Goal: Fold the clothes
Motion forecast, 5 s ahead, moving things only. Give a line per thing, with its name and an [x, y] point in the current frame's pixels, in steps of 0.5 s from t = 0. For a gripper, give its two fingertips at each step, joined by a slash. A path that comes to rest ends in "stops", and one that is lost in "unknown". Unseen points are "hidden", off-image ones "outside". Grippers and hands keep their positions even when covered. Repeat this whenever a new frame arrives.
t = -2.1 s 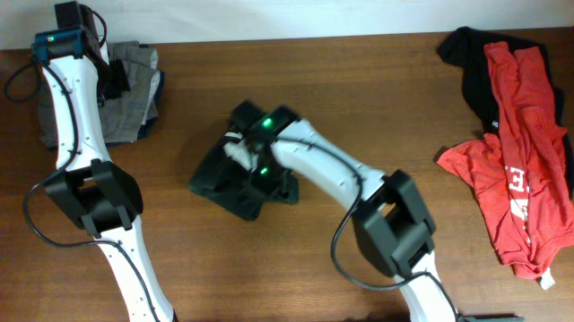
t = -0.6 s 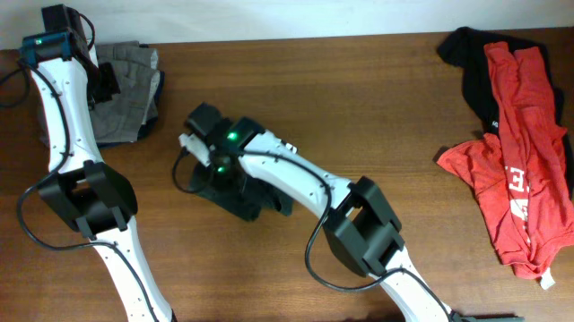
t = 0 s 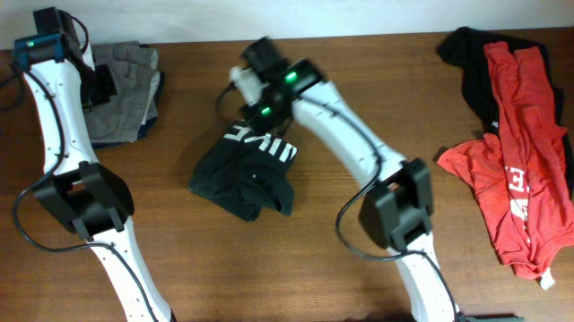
dark Nike T-shirt with white lettering: [243, 173] [243, 173] [268, 151] [293, 129] [305, 122] [307, 123] [307, 123] [307, 123] [306, 124] [300, 123] [294, 124]
robot's left gripper: [101, 104]/[106, 102] [113, 102]/[118, 101] [128, 100]/[133, 98] [154, 100]/[159, 99] [161, 96]/[171, 94] stops
robot's right gripper: [248, 127]/[254, 123] [259, 163]/[259, 163] [245, 152]/[245, 152] [295, 116]/[295, 116] [311, 111]/[321, 111] [270, 117]/[281, 115] [292, 109]/[303, 108] [301, 113]/[310, 112] [293, 123]/[303, 121] [294, 115]/[295, 115] [249, 124]/[266, 118]

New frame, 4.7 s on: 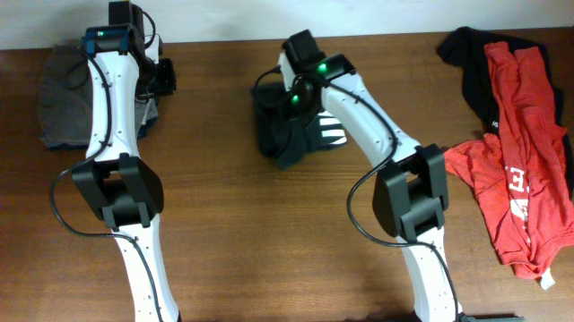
dark Nike T-shirt with white lettering: [297, 123] [291, 124] [288, 125] [288, 125] [289, 125] [290, 123] [292, 120] [279, 104] [230, 71] [159, 50] [86, 37]
robot's left gripper: [159, 94]/[171, 92] [160, 94]/[171, 92] [201, 111]/[216, 108] [248, 102]/[267, 97] [247, 118]/[272, 114] [253, 124]/[280, 125] [267, 118]/[269, 118] [254, 97]/[257, 97] [204, 62]/[207, 61] [145, 46]/[148, 43] [51, 42]/[52, 37]
robot's right gripper: [284, 113]/[284, 112] [244, 131]/[262, 124] [328, 82]/[356, 83] [367, 78]/[396, 84] [367, 79]/[397, 86] [367, 80]/[397, 87] [368, 80]/[398, 86] [370, 83]/[402, 89] stops

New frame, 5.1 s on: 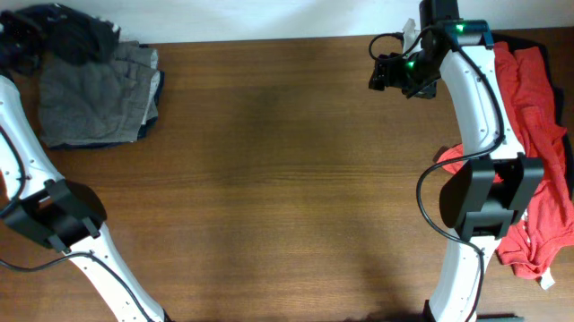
dark Nike T-shirt with white lettering: [72, 34] [94, 60] [100, 77] [98, 86] stops
robot's left gripper: [46, 35]/[46, 30] [80, 67]/[80, 63] [88, 124]/[92, 101] [83, 141]/[95, 107] [50, 87]/[85, 69] [76, 51]/[115, 50] [89, 76]/[127, 74] [87, 76]/[126, 73] [47, 33]/[98, 29] [61, 27]/[113, 23] [61, 27]/[113, 23]
robot's right gripper: [371, 85]/[403, 91] [371, 89]/[404, 95] [371, 89]/[404, 95] [371, 88]/[404, 94] [371, 88]/[404, 94] [371, 88]/[405, 94] [371, 88]/[406, 94] [370, 89]/[408, 95] [396, 38]/[441, 42] [460, 5]/[528, 6] [453, 8]/[519, 10]

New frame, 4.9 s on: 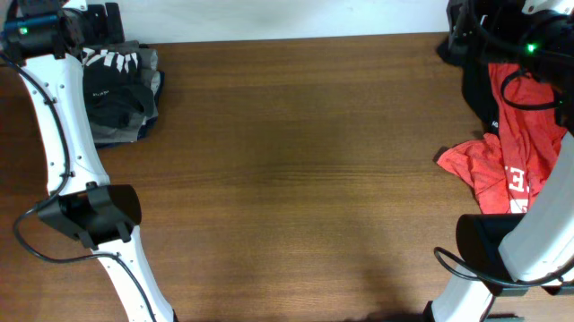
robot's left gripper: [61, 27]/[113, 23] [61, 27]/[113, 23] [61, 27]/[113, 23] [61, 27]/[113, 23] [61, 27]/[113, 23] [61, 27]/[113, 23] [61, 27]/[113, 24] [61, 27]/[113, 24] [104, 9]/[164, 15] outside/[164, 8] [122, 86]/[182, 95]
robot's right gripper: [450, 9]/[516, 11] outside [450, 53]/[516, 54] [419, 167]/[467, 169] [412, 190]/[455, 193] stops

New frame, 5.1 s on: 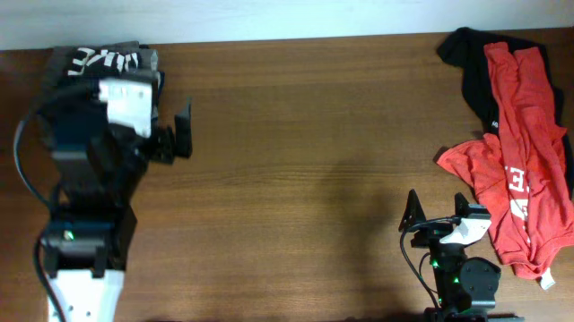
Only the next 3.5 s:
robot's left gripper: [124, 103]/[182, 110] [142, 168]/[194, 173] [146, 192]/[197, 196] [153, 203]/[201, 208] stops

